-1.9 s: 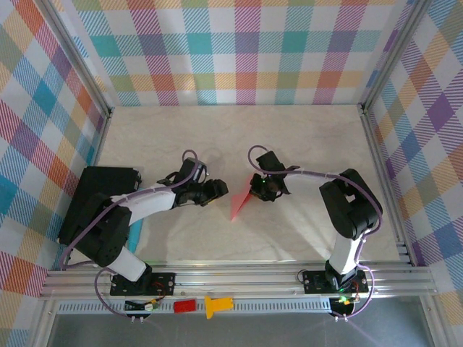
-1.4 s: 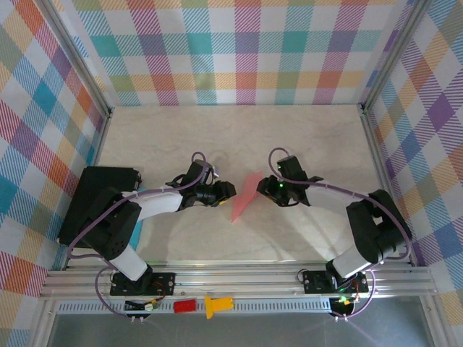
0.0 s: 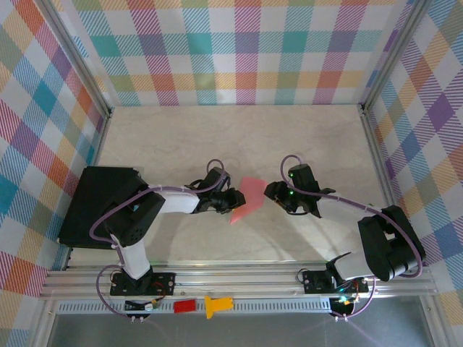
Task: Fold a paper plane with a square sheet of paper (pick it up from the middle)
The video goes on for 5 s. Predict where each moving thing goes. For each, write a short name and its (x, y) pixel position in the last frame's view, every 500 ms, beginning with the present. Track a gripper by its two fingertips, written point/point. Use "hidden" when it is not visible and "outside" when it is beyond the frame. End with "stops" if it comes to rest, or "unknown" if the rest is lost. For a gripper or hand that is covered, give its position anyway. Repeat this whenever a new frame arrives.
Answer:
pink folded paper: (250, 196) (249, 194) (247, 192) (248, 189) (248, 187) (252, 187) (252, 188) (252, 189) (254, 190) stops
robot's left gripper: (240, 204)/(244, 202) (239, 200)/(241, 198) (239, 200)/(241, 198) (239, 200)/(241, 198) (230, 193)/(240, 191) (235, 199)/(248, 207) (243, 202)/(250, 209) (243, 203)/(247, 208) (246, 204)/(247, 205) (245, 203)/(245, 203) (250, 205)/(250, 205)
robot's right gripper: (266, 193)/(275, 200) (259, 200)/(265, 206) (255, 196)/(260, 201) (253, 192)/(254, 193) (255, 188)/(255, 188) (257, 191)/(257, 191) (256, 193)/(256, 193) (255, 192)/(256, 194) (264, 179)/(271, 191) (267, 182)/(278, 193) (267, 186)/(279, 196)

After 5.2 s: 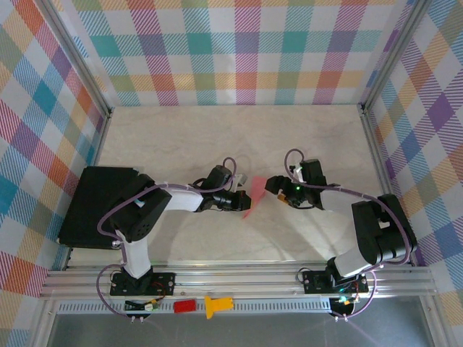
robot's left gripper: (251, 205)/(251, 205) (252, 203)/(252, 203) (252, 201)/(252, 201) (252, 202)/(252, 202) (249, 203)/(252, 202) (241, 205)/(248, 203) (244, 208)/(250, 207) (245, 210)/(249, 210) (246, 212)/(249, 212) (247, 212)/(248, 212) (244, 208)/(250, 208)
robot's right gripper: (265, 188)/(277, 197) (258, 192)/(270, 196) (257, 187)/(269, 192) stops

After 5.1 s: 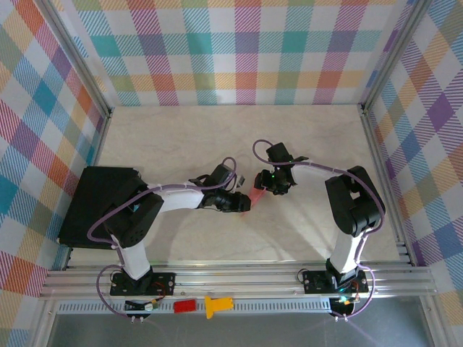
robot's right gripper: (257, 188)/(269, 191) (257, 188)/(269, 191) (258, 189)/(269, 192) (258, 188)/(269, 191) (258, 183)/(269, 187) (251, 190)/(255, 192) stops

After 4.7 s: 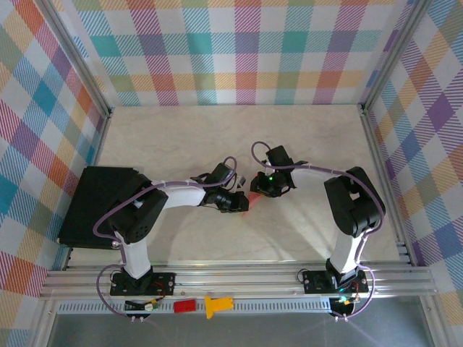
robot's left gripper: (246, 209)/(248, 209) (245, 210)/(246, 210) (243, 211)/(246, 211) (240, 205)/(248, 205) (242, 206)/(248, 206) (242, 207)/(246, 206) (242, 207)/(246, 206) (239, 204)/(246, 204) (247, 197)/(249, 197) (253, 198)/(253, 198) (251, 203)/(251, 203)

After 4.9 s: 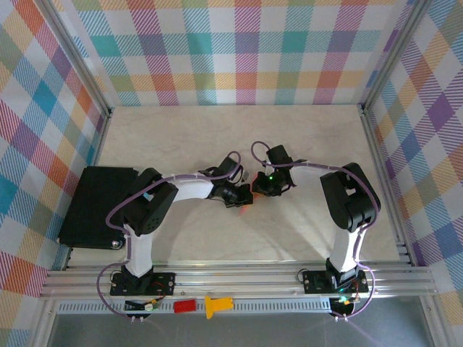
robot's left gripper: (251, 203)/(251, 203) (251, 204)/(251, 204) (247, 209)/(247, 209) (234, 222)/(234, 222) (243, 206)/(243, 206) (244, 208)/(244, 208) (246, 208)/(246, 208) (249, 202)/(249, 202) stops
robot's right gripper: (253, 192)/(255, 192) (253, 192)/(255, 193) (253, 193)/(254, 193) (252, 193)/(254, 194) (249, 198)/(251, 199) (250, 193)/(252, 194) (253, 192)/(255, 192) (253, 191)/(255, 192) (252, 189)/(254, 189) (256, 192)/(257, 192) (266, 182)/(267, 183)

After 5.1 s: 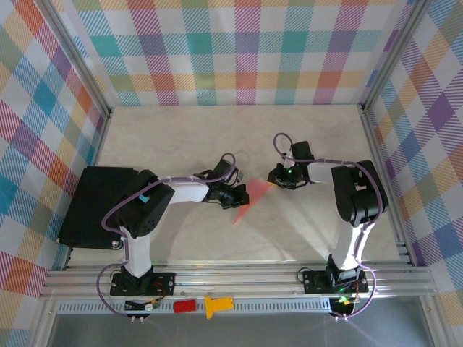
pink folded paper: (252, 196) (249, 198) (248, 198) (248, 199) (248, 199) (244, 198) (235, 196) (229, 195) (236, 197) (238, 195) (237, 192)
robot's left gripper: (247, 203)/(247, 203) (241, 195)/(248, 193) (198, 197)/(217, 189) (190, 197)/(211, 189) (194, 197)/(214, 189) (196, 199)/(216, 190) (192, 190)/(209, 177) (199, 192)/(213, 181) (214, 200)/(226, 192) (229, 193)/(231, 192) (224, 189)/(224, 189)
robot's right gripper: (268, 181)/(269, 181) (271, 169)/(277, 171) (246, 191)/(263, 195) (245, 195)/(260, 200) (254, 199)/(263, 203) (257, 203)/(259, 204) (237, 179)/(238, 179) (240, 193)/(240, 194) (247, 196)/(247, 196) (247, 196)/(247, 196) (250, 193)/(250, 193)

